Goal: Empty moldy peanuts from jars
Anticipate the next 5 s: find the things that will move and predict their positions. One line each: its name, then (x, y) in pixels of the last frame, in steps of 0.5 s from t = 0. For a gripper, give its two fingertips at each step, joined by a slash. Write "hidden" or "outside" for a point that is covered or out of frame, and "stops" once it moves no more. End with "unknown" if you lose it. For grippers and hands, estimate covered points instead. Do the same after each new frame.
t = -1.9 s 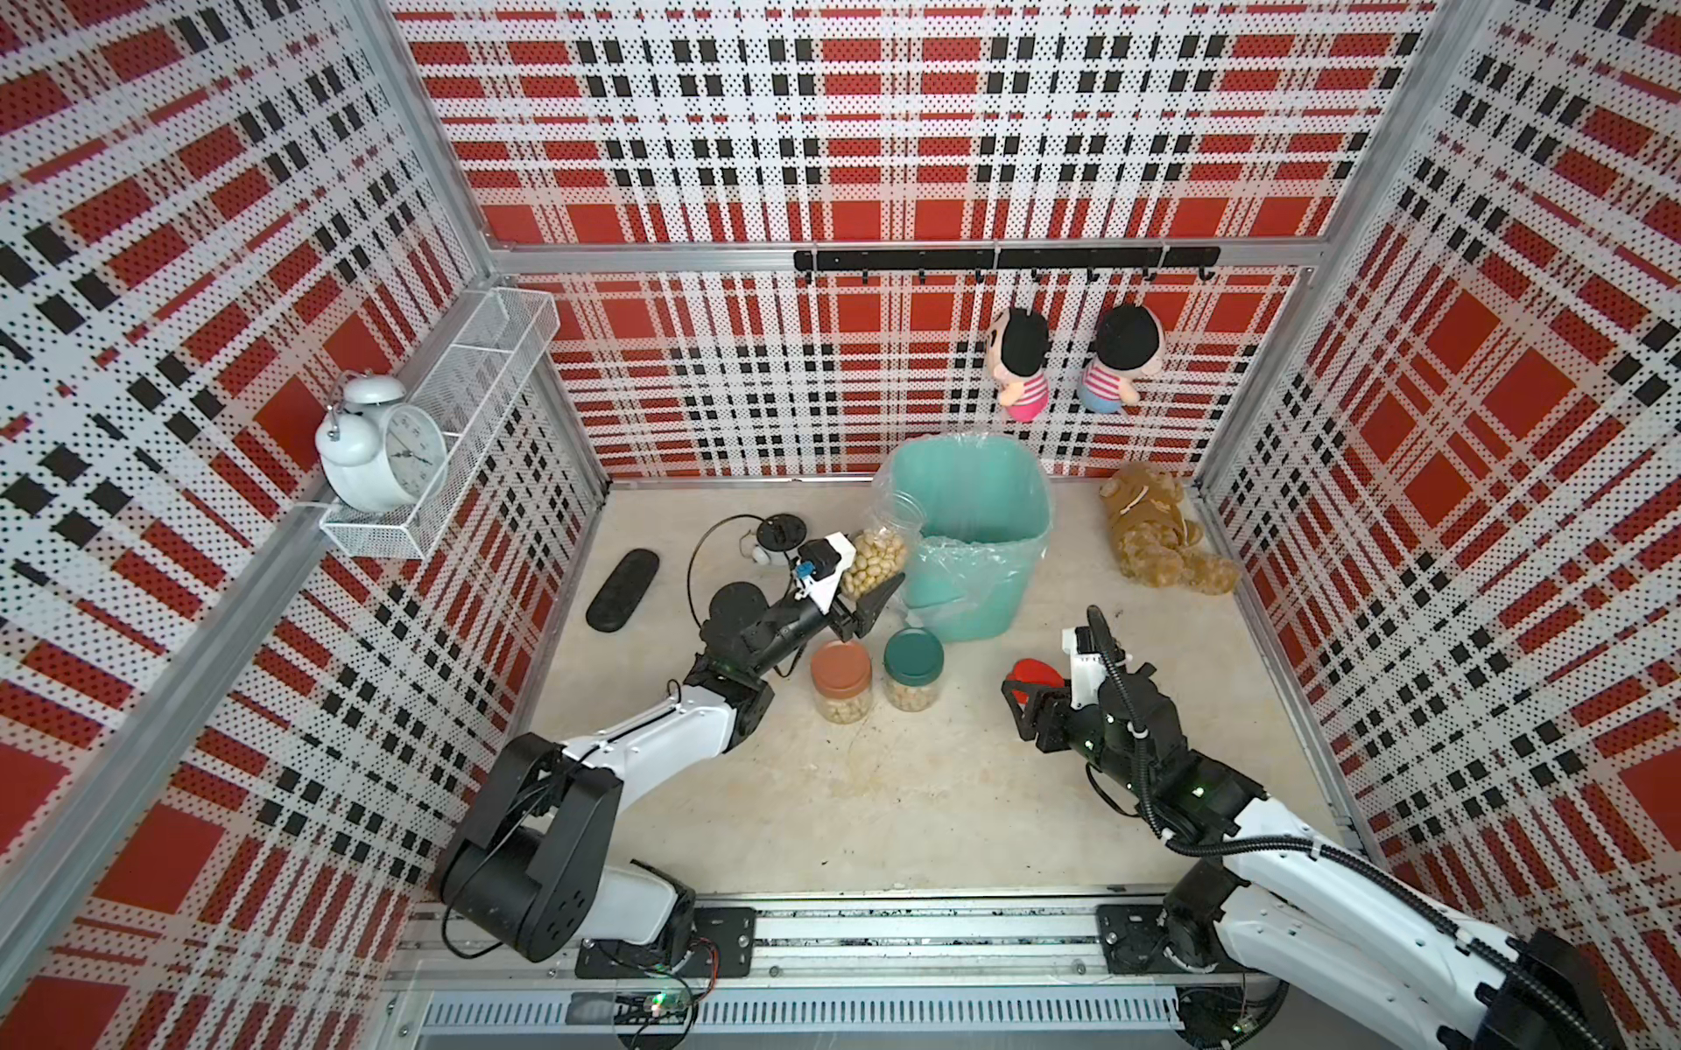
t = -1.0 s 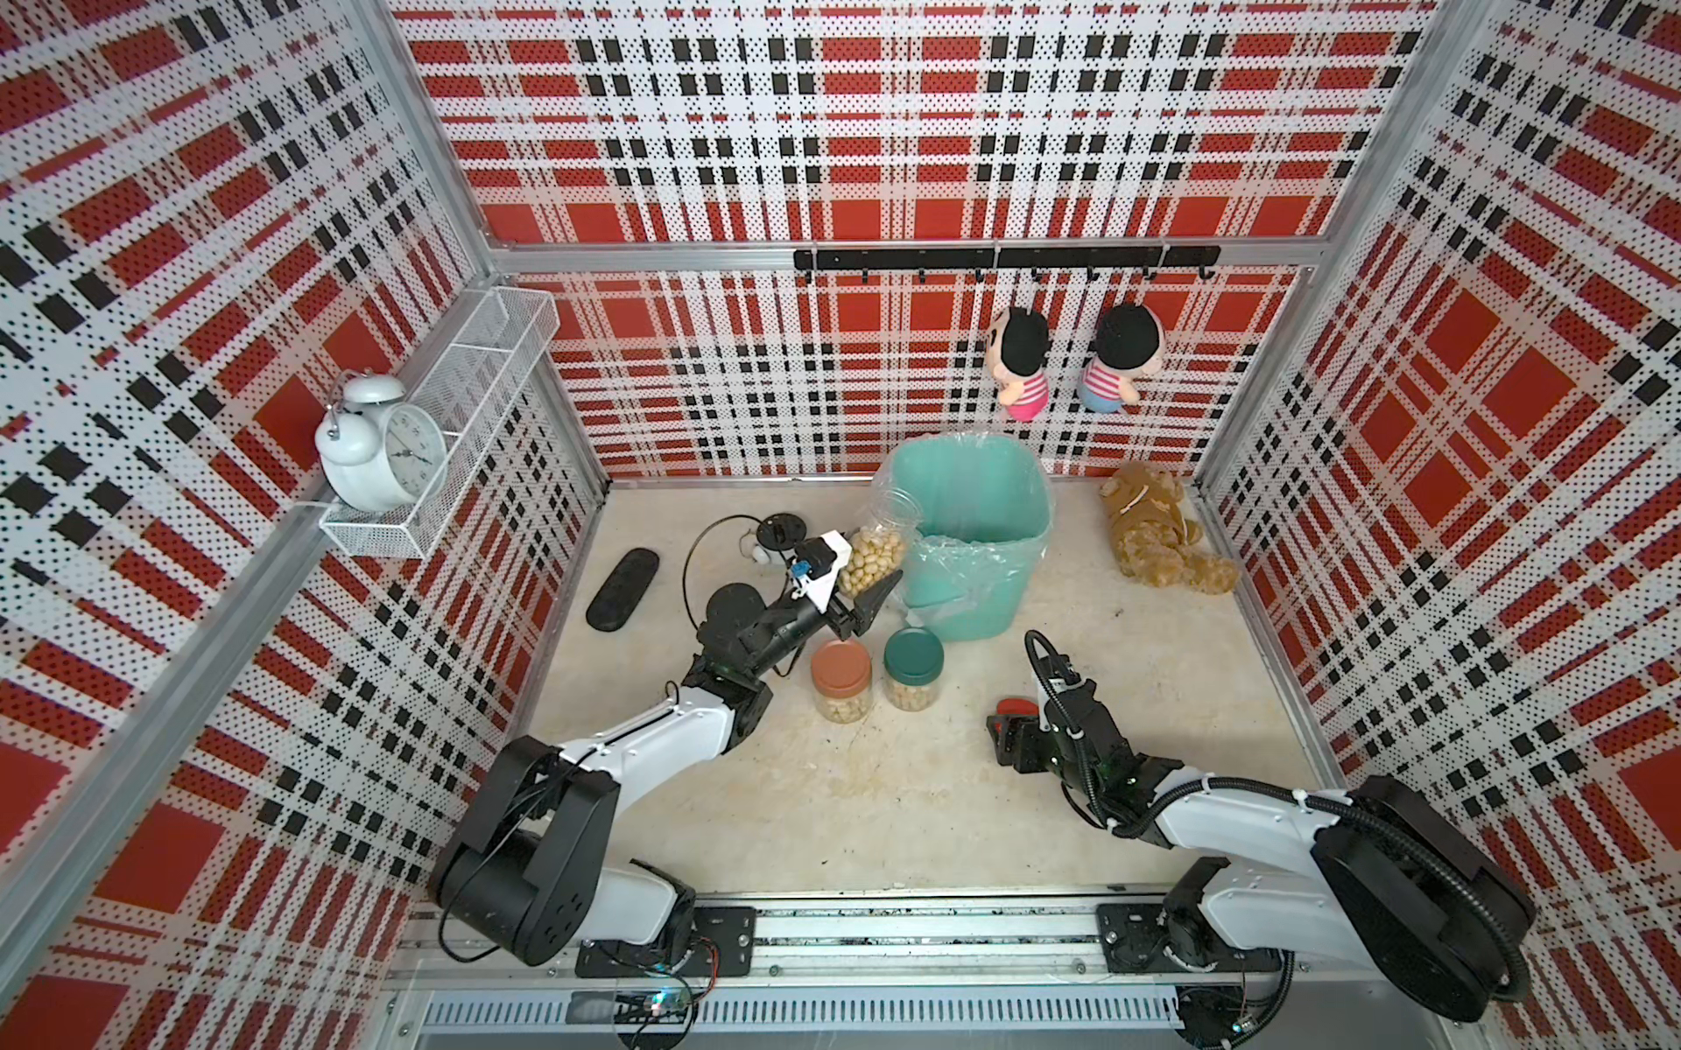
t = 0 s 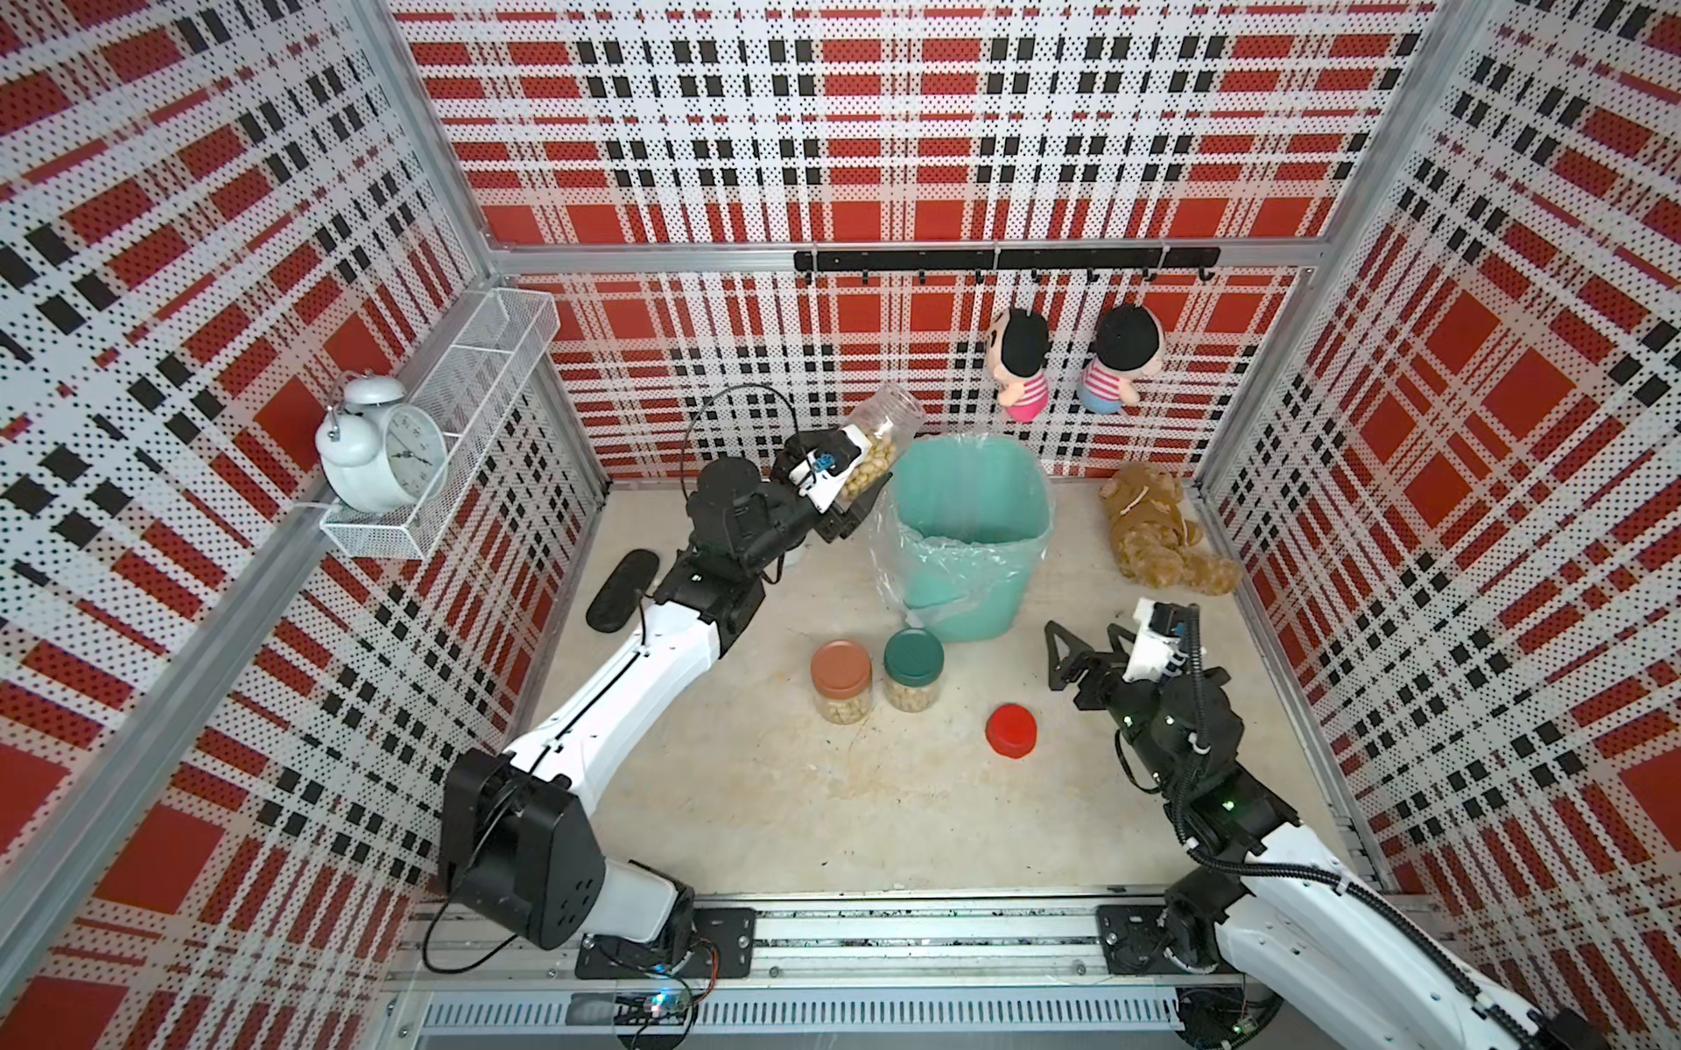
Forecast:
clear lidless jar: (875, 446) (898, 444) (935, 436) (961, 477) (967, 499) (964, 514) (951, 528) (938, 513) stops
robot's left gripper: (846, 431)/(886, 474) (877, 430)/(902, 477) (906, 395)/(916, 447) (924, 414)/(911, 461) (944, 428)/(914, 462) (943, 415)/(911, 449) (929, 428)/(897, 461) (908, 418)/(878, 453) (907, 430)/(891, 474) (910, 444)/(908, 497) (917, 485)/(919, 541)
robot's right gripper: (1046, 626)/(1106, 629) (1061, 609)/(1120, 619) (1070, 597)/(1124, 605) (1053, 597)/(1103, 595) (1048, 599)/(1095, 595) (1047, 600)/(1093, 596) (1049, 597)/(1094, 591) (1047, 599)/(1091, 595) (1046, 596)/(1088, 592) (1042, 599)/(1083, 595) (1027, 534)/(1053, 509)

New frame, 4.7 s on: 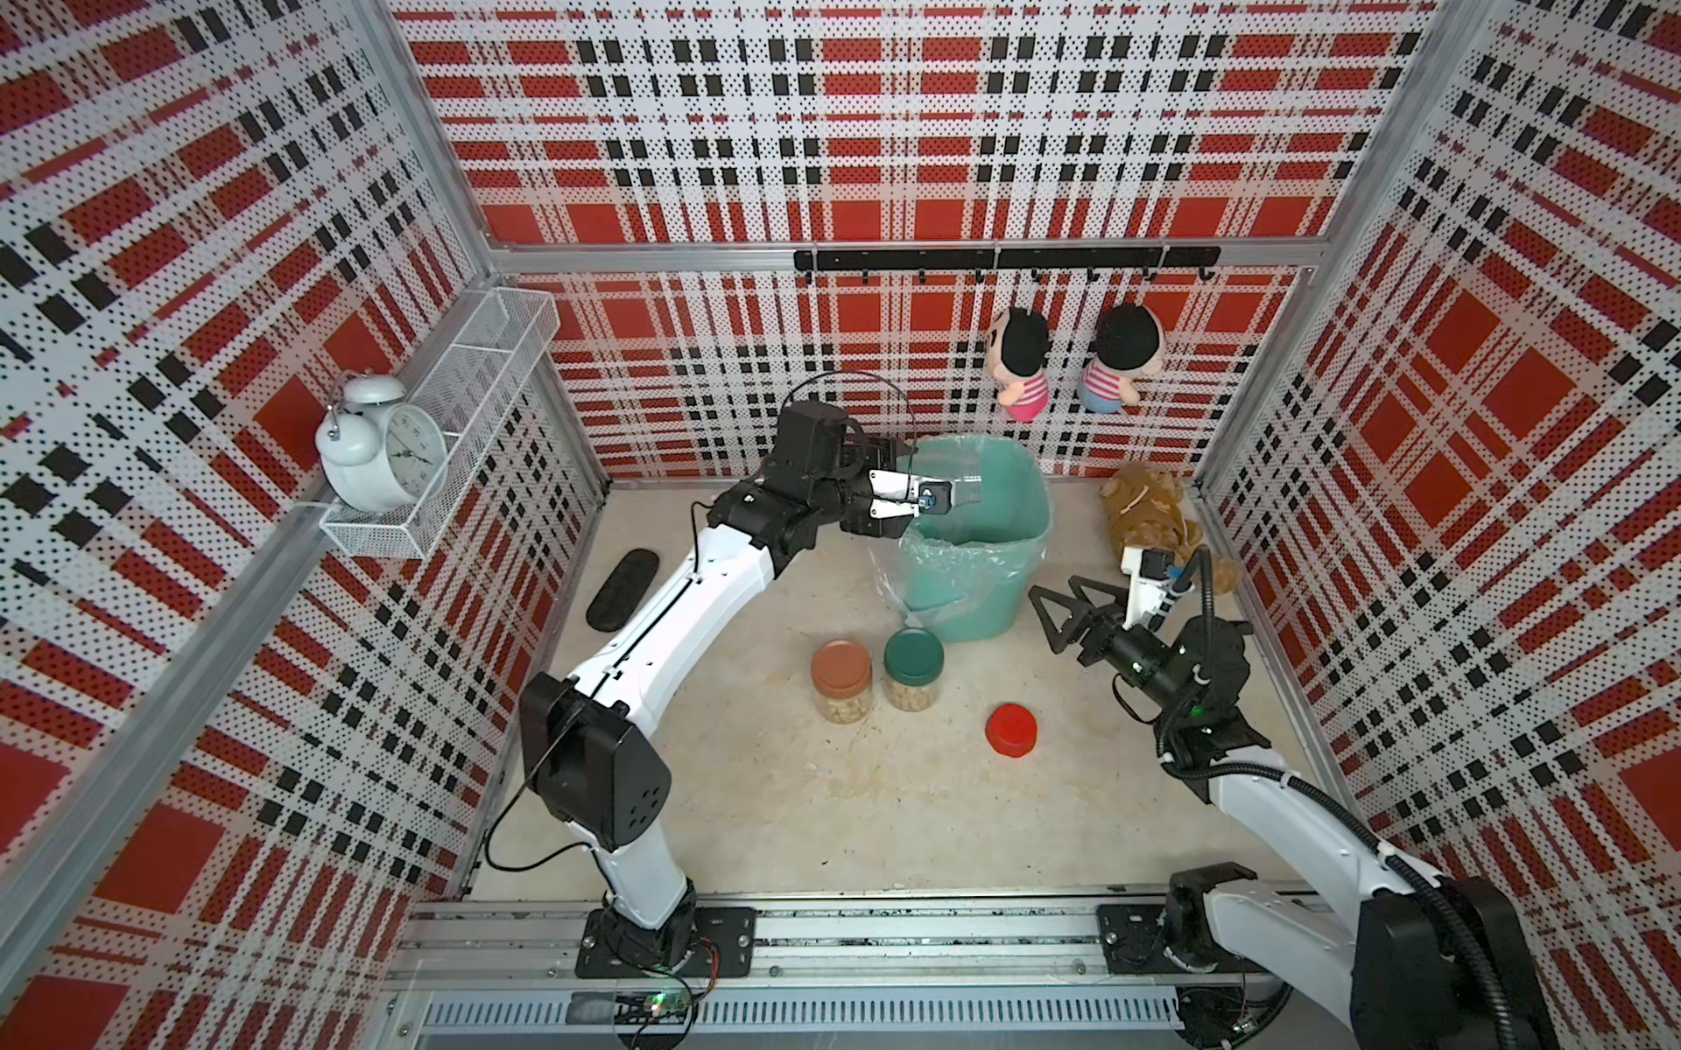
clear lidless jar: (930, 493) (924, 518) (920, 539) (925, 541) (935, 559) (935, 559) (1006, 557) (1059, 599) (1066, 635) (1055, 644) (1054, 652)
robot's left gripper: (915, 453)/(915, 508) (915, 512)/(917, 568) (907, 513)/(913, 570) (909, 517)/(915, 573) (925, 536)/(927, 593) (908, 527)/(920, 601) (835, 521)/(873, 591) (781, 492)/(837, 549) stops
robot's right gripper: (1032, 590)/(1070, 581) (1016, 526)/(1033, 504) (984, 557)/(996, 539) (973, 555)/(982, 544) (972, 548)/(975, 544) (981, 542)/(984, 541) (1043, 530)/(1047, 528) (1105, 586)/(1109, 584) (1092, 622)/(1096, 620) (1079, 627)/(1083, 625) (1073, 634)/(1084, 631)

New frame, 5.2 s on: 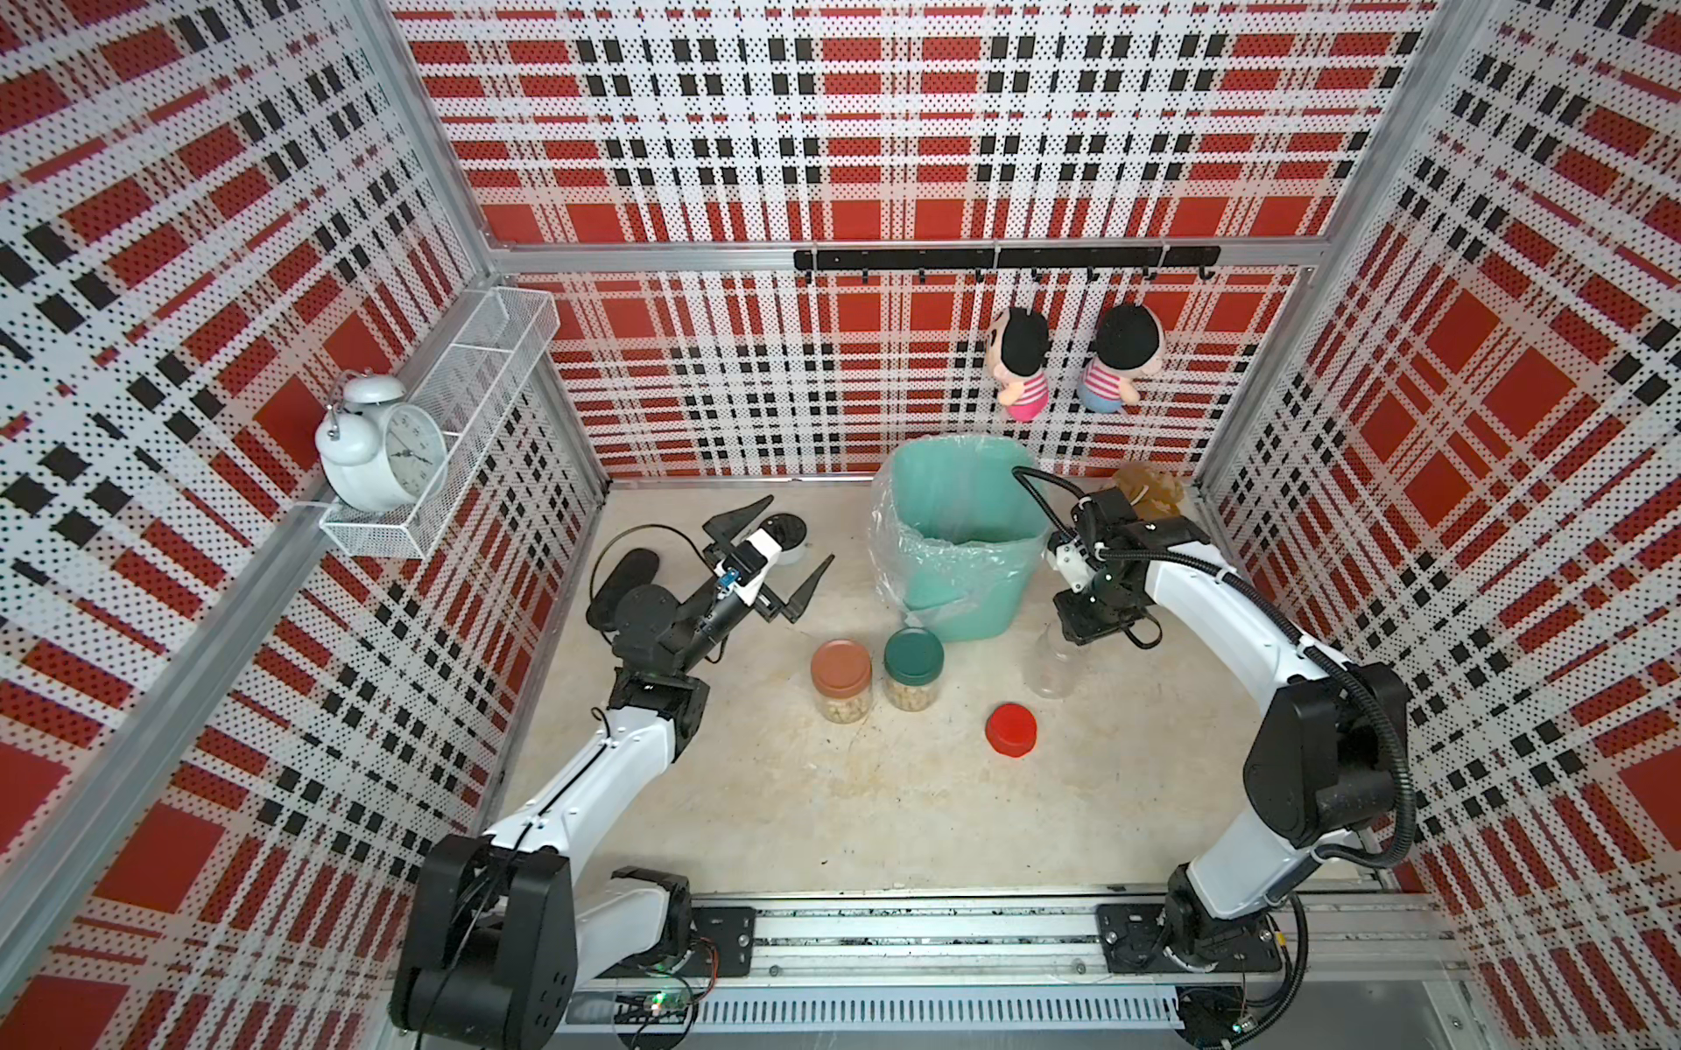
peanut jar with green lid: (911, 669) (911, 669) (911, 669) (911, 669) (911, 669) (911, 669) (911, 667) (909, 666) (912, 636) (915, 598) (914, 586)
robot's left gripper: (772, 500)/(830, 556) (772, 505)/(830, 561) (800, 553)/(843, 614) (726, 552)/(787, 589) (708, 553)/(772, 582) (706, 554)/(769, 582) (705, 554)/(768, 581) (709, 554)/(772, 584) (750, 565)/(800, 614) (825, 561)/(858, 630) (872, 559)/(900, 627)
robot's right gripper: (1066, 635)/(1088, 628) (1050, 619)/(1114, 600) (1019, 585)/(1079, 556) (918, 630)/(970, 587) (894, 670)/(952, 640) (882, 668)/(939, 644) (882, 665)/(934, 644) (880, 672)/(932, 649) (895, 628)/(945, 599) (903, 582)/(948, 543) (894, 586)/(933, 541)

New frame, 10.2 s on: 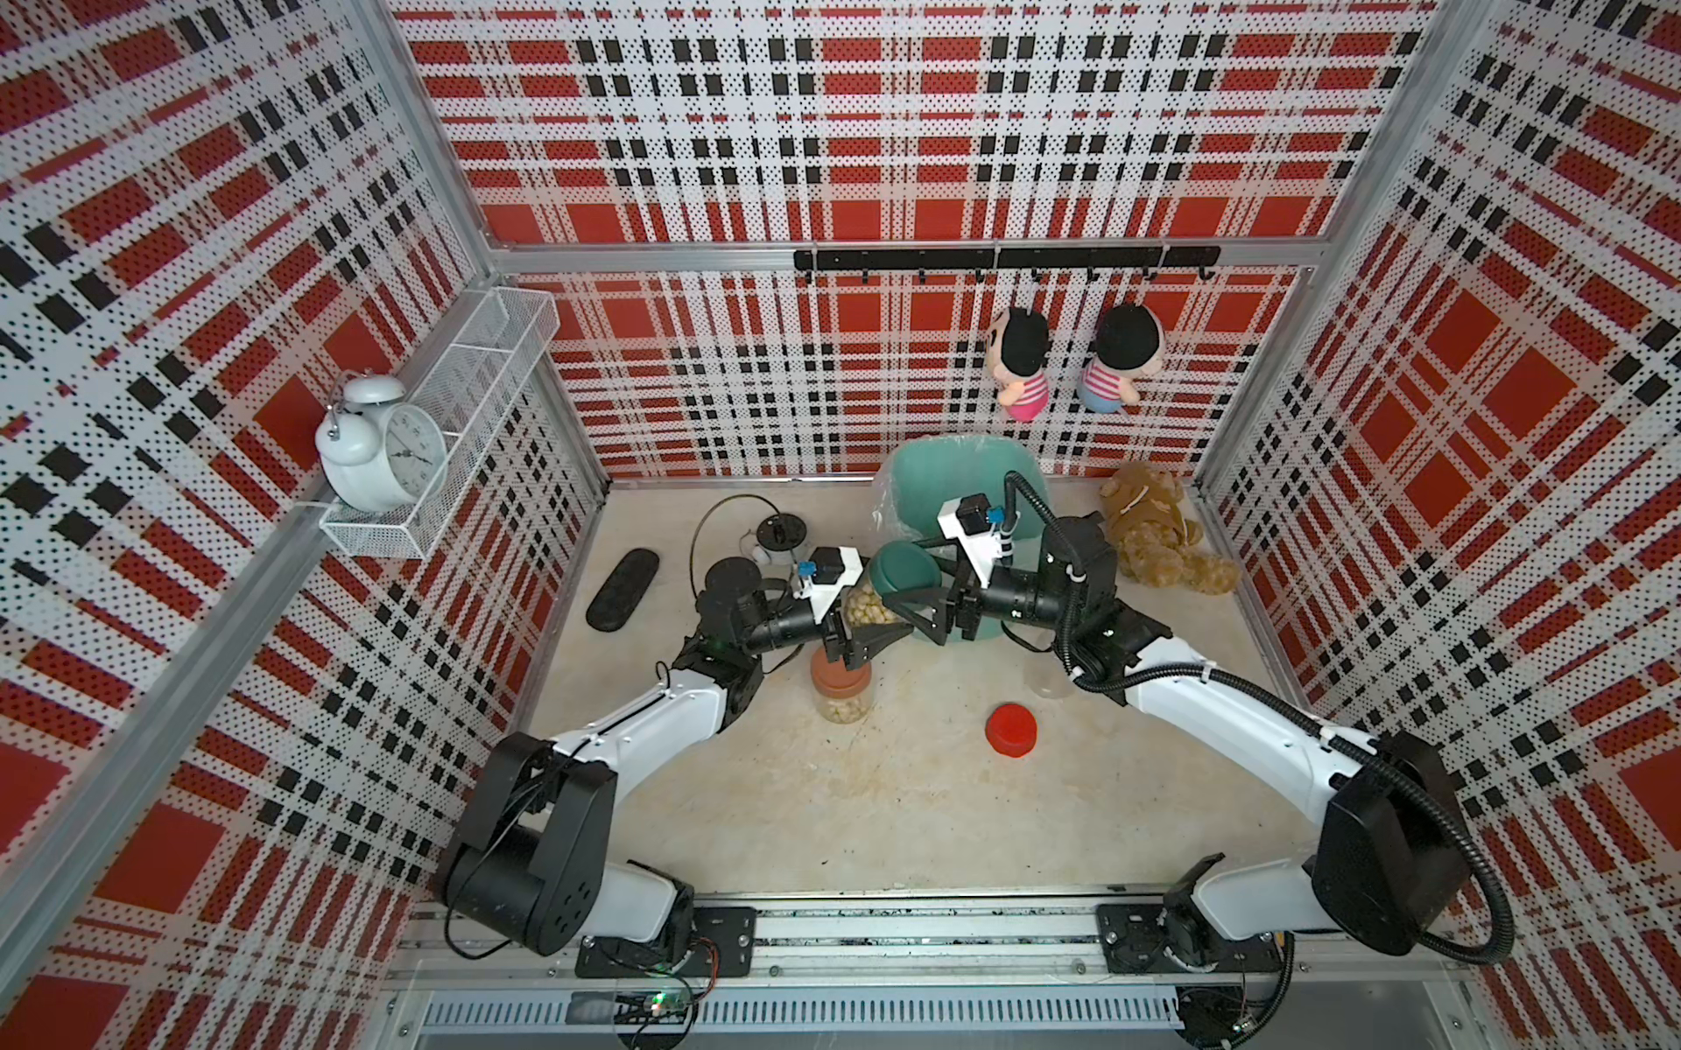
peanut jar with green lid: (890, 588) (890, 591) (888, 588) (878, 576) (864, 564) stops
robot's left gripper: (888, 567)/(909, 624) (890, 570)/(906, 630) (887, 565)/(902, 627) (870, 555)/(895, 609) stops
robot's right gripper: (883, 601)/(904, 553) (889, 614)/(899, 556) (887, 617)/(886, 551) (888, 591)/(908, 526) (874, 563)/(917, 521) (855, 562)/(902, 526) (850, 557)/(893, 525) (848, 563)/(890, 531) (858, 569)/(889, 531) (884, 590)/(889, 528) (893, 576)/(912, 511)

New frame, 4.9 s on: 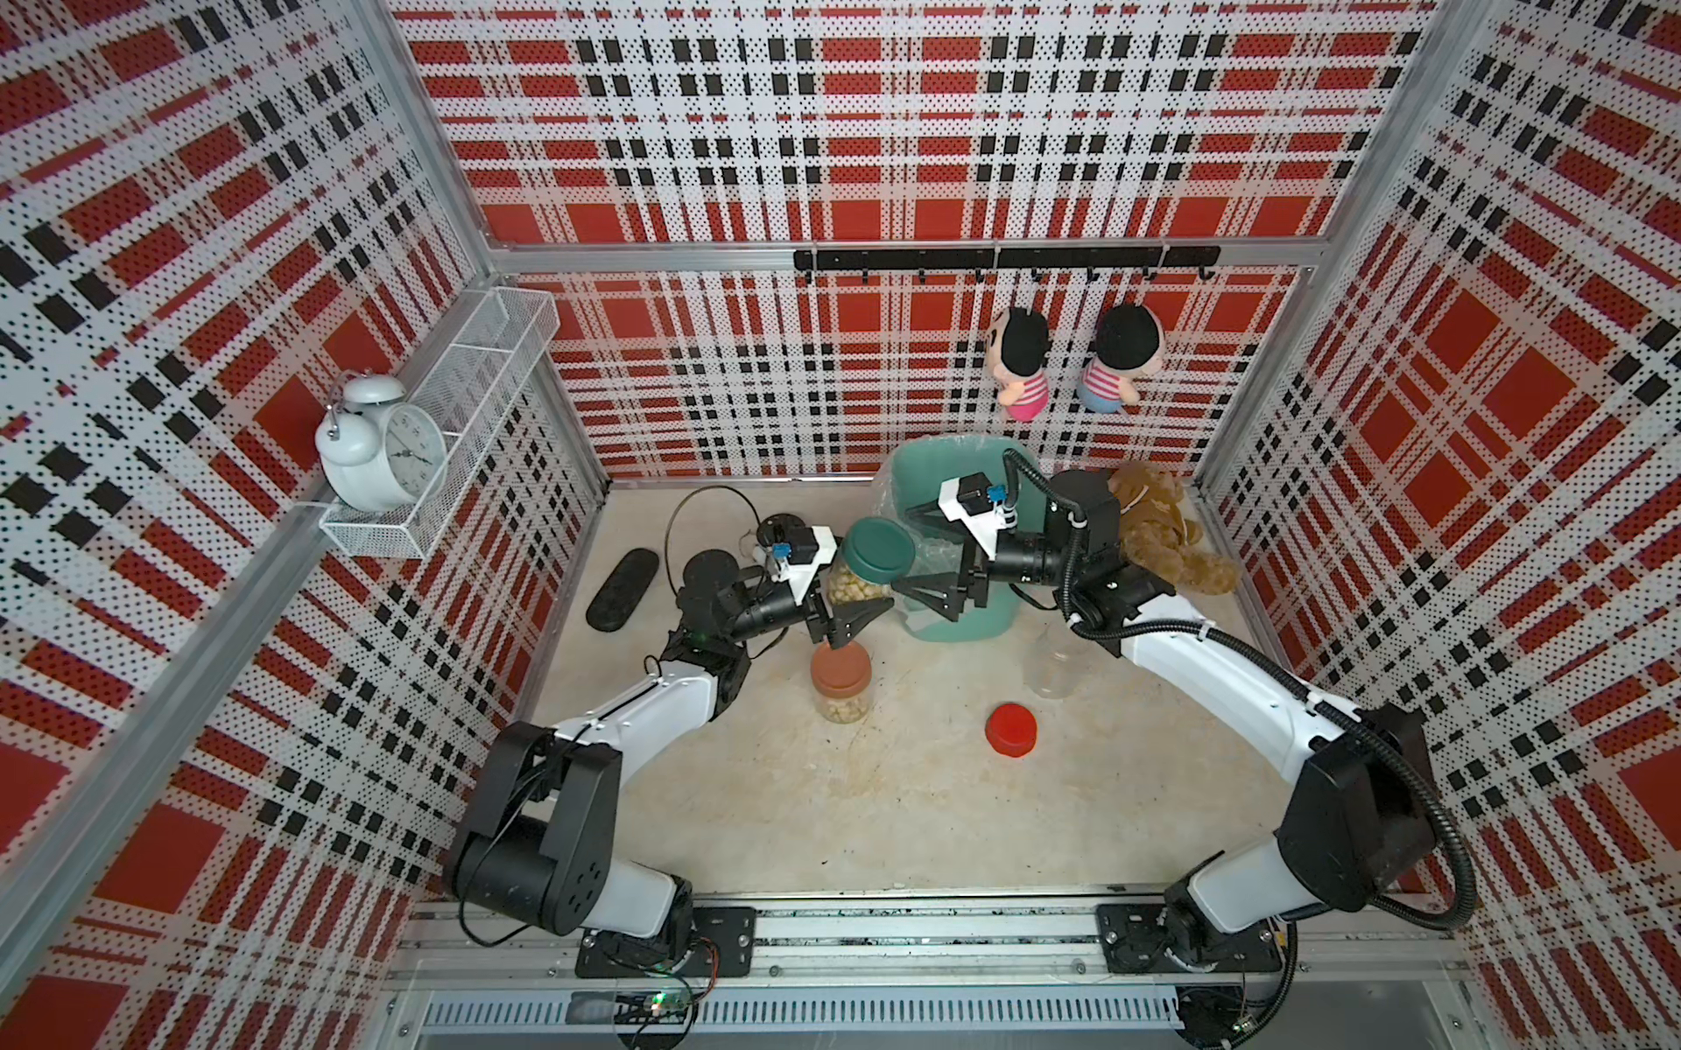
robot's right gripper: (892, 585)/(905, 517) (861, 559)/(907, 514) (851, 552)/(903, 517) (842, 550)/(890, 515) (835, 564)/(884, 520) (835, 565)/(883, 523) (838, 557)/(883, 521) (852, 558)/(886, 520) (873, 584)/(879, 522) (886, 573)/(883, 512) (893, 575)/(883, 513)

